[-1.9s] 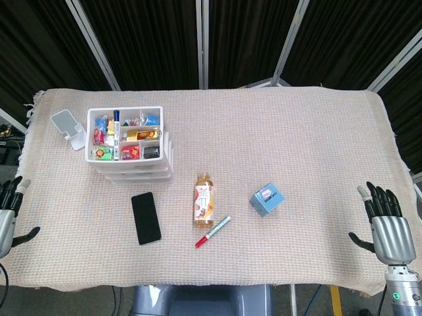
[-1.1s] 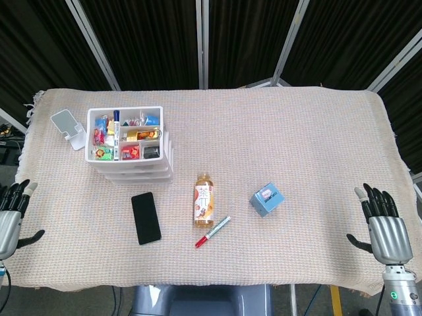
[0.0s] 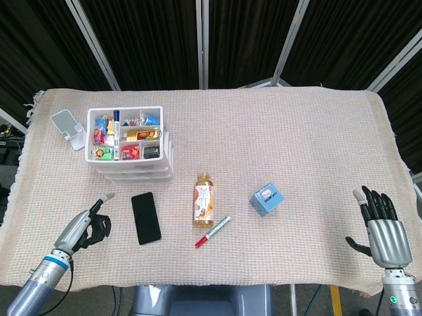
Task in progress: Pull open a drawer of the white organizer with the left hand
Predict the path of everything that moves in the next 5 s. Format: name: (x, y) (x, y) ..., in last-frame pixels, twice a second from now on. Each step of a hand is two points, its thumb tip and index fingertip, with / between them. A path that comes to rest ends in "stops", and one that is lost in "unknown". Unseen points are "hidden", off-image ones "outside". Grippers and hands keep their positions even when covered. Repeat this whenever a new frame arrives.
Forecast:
clear plastic drawer: (129, 147) (129, 147) (129, 147) (129, 147) (129, 147) (130, 146) (132, 151) stops
left robot hand: (102, 236)/(114, 194) (115, 223)/(124, 184) (123, 213)/(130, 176) (128, 208)/(134, 172) (132, 205)/(136, 171) (135, 203)/(138, 170) (138, 207)/(142, 176) (132, 214)/(138, 184) (124, 218)/(131, 184) (114, 210)/(122, 176) (108, 205)/(115, 173)
right robot hand: (347, 238)/(354, 191) (347, 238)/(354, 192) (345, 240)/(351, 194) (344, 240)/(350, 194) (343, 242)/(348, 195) (341, 243)/(345, 197) (338, 244)/(342, 198) (337, 246)/(340, 199) (337, 246)/(340, 199) (335, 247)/(337, 201) (334, 247)/(336, 201)

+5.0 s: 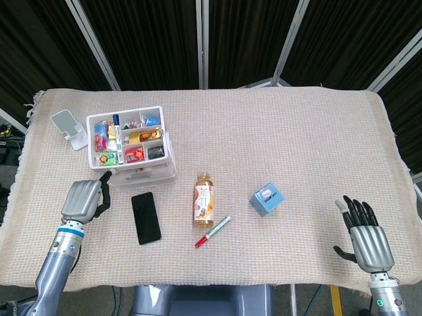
clear plastic drawer: (131, 154) (133, 162) (134, 175) (135, 186) (136, 190) stops
small green circuit board: hidden (127, 169) (129, 179) (128, 188) (130, 192) stops
left robot hand: (108, 205)/(115, 173) (110, 207)/(117, 180) (109, 220)/(121, 196) (107, 229)/(120, 205) (109, 234)/(123, 211) (104, 231)/(118, 202) (102, 219)/(113, 189) (108, 201)/(118, 174) (117, 202)/(131, 178) (121, 204)/(136, 181) (122, 203)/(138, 180)

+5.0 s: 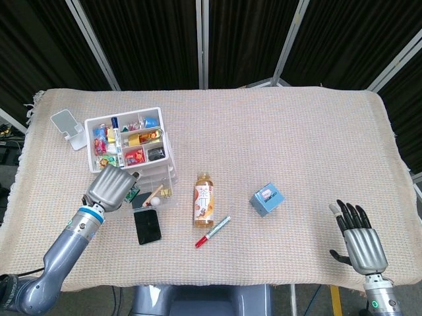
small green circuit board: (130, 193) (130, 193) (130, 193) (129, 193) (129, 193) (129, 193) (133, 194) (136, 195) (125, 193) (102, 213) (92, 222)
left robot hand: (122, 203)/(138, 180) (126, 202)/(140, 184) (125, 201)/(140, 182) (125, 200)/(138, 186) (125, 200)/(137, 186) (125, 200)/(136, 187) (129, 201)/(141, 187) (131, 201)/(144, 186) (120, 199)/(133, 184) (96, 219)/(108, 204) (86, 229)/(98, 214)

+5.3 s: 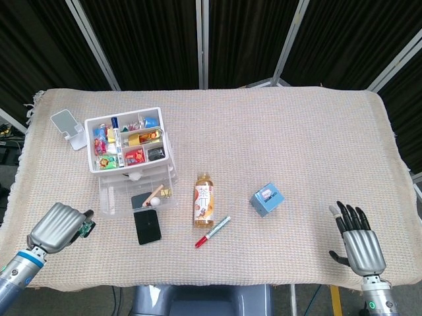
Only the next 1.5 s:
small green circuit board: (86, 228) (89, 228) (118, 222) (118, 222)
left robot hand: (80, 234)/(92, 219) (83, 234)/(94, 220) (86, 230)/(98, 209) (70, 240)/(77, 198)

